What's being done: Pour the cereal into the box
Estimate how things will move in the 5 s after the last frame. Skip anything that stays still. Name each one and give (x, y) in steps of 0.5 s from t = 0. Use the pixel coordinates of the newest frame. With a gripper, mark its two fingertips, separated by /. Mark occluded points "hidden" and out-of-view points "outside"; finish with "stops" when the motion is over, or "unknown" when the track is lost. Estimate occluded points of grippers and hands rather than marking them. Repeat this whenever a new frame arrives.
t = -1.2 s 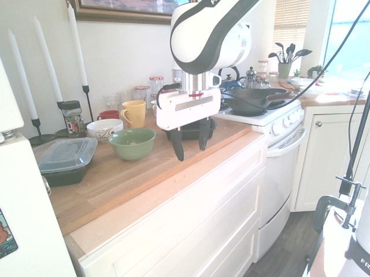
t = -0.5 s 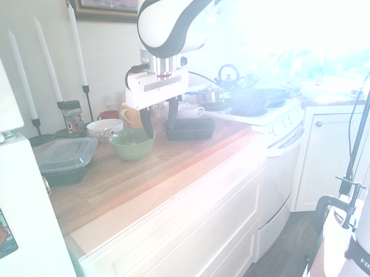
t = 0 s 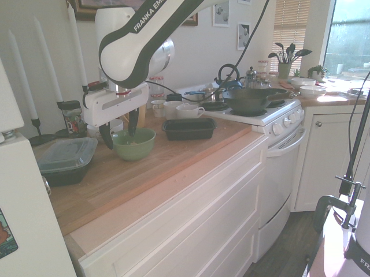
green bowl: (132, 144) (132, 144) (132, 144) (133, 144) (135, 143) (139, 133) (150, 119) (169, 109) (179, 108) (184, 108) (183, 104)
cereal: (133, 145) (133, 145) (133, 145) (134, 145) hidden hidden hidden hidden hidden (195, 126) (194, 129)
robot gripper: (111, 149)/(131, 136) (111, 159)/(129, 146) (115, 161)/(130, 148) (120, 161)/(131, 150) (121, 157)/(130, 147) (122, 141)/(130, 132) (131, 121)/(139, 115) (152, 107)/(160, 103) (163, 102)/(172, 99) (171, 98)/(180, 96) (172, 90)/(181, 91)

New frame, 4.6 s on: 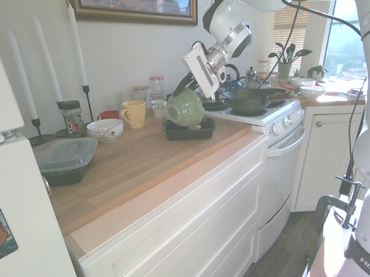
green bowl: (185, 107) (182, 103) (186, 105) (187, 105) (188, 108) (185, 111) (168, 117) (150, 122) (145, 130) (141, 138) (136, 145)
robot gripper: (173, 96)/(182, 95) (172, 89)/(180, 90) (176, 89)/(186, 91) (177, 89)/(187, 91) (176, 98)/(184, 97) (170, 107)/(178, 104) (152, 120)/(159, 113) (134, 132)/(139, 122) (129, 142)/(136, 132) (124, 153)/(132, 141) (120, 163)/(129, 151)

